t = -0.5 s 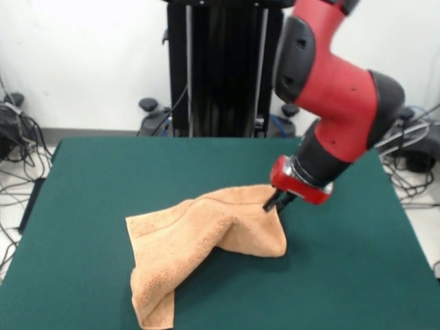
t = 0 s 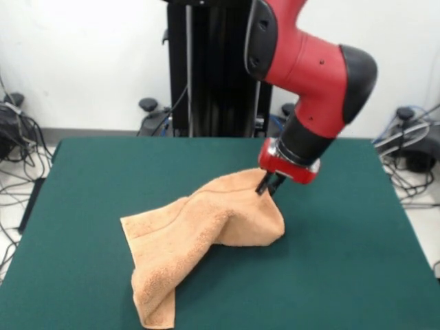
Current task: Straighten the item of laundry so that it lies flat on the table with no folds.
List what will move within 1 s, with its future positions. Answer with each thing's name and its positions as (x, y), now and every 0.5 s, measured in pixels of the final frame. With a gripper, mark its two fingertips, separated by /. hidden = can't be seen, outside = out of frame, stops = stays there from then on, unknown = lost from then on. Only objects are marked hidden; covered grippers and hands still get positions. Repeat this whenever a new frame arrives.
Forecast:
orange towel: (196, 235) (193, 246) (193, 247)
gripper: (263, 195)/(263, 195) (287, 180)/(269, 174) (303, 168)/(285, 164)

